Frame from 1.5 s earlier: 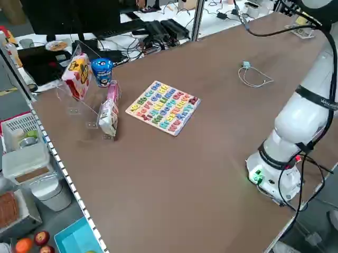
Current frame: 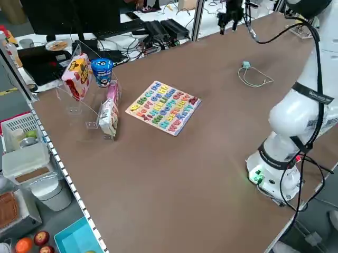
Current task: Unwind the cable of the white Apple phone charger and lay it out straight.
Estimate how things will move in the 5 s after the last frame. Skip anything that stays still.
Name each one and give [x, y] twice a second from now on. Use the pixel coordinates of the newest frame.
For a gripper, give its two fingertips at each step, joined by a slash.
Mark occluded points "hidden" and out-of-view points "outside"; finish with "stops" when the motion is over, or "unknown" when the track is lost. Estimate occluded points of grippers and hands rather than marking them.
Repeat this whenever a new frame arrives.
black two-finger gripper: [222, 34]/[234, 31] [228, 47]/[238, 44] [233, 61]/[242, 58] [236, 70]/[244, 68] [237, 75]/[243, 73] [238, 79]/[243, 78] [239, 78]/[242, 77] [240, 75]/[242, 74] [242, 70]/[244, 70] [244, 66]/[246, 65] [246, 63]/[249, 63]

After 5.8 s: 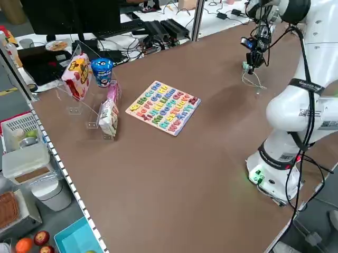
phone charger with white cable: [252, 77] [253, 73] [255, 69] [259, 70] [263, 73] [267, 75] [269, 74] stops
black two-finger gripper: [249, 74]/[251, 74] [253, 53]/[260, 57] [256, 33]/[269, 41] [253, 34]/[267, 41] [249, 42]/[263, 45] [246, 50]/[259, 50] [244, 57]/[257, 57] [242, 65]/[255, 63] [242, 67]/[254, 64] stops

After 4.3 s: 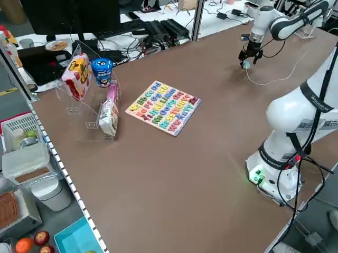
phone charger with white cable: [270, 72] [270, 72] [270, 72] [270, 71] [269, 68] [264, 61] [259, 53] [257, 52] [257, 53] [258, 56] [256, 67]
black two-finger gripper: [242, 68]/[254, 64] [242, 68]/[254, 66] [242, 69]/[253, 67] [242, 67]/[251, 66] [241, 64]/[248, 63] [238, 55]/[243, 53] [233, 45]/[238, 45] [230, 45]/[233, 46] [228, 48]/[232, 50] [227, 52]/[230, 54] [227, 48]/[231, 47]

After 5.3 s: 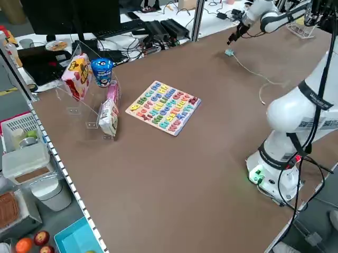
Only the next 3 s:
black two-finger gripper: [228, 44]/[232, 41] [238, 33]/[241, 30] [243, 26]/[247, 23] outside outside outside outside

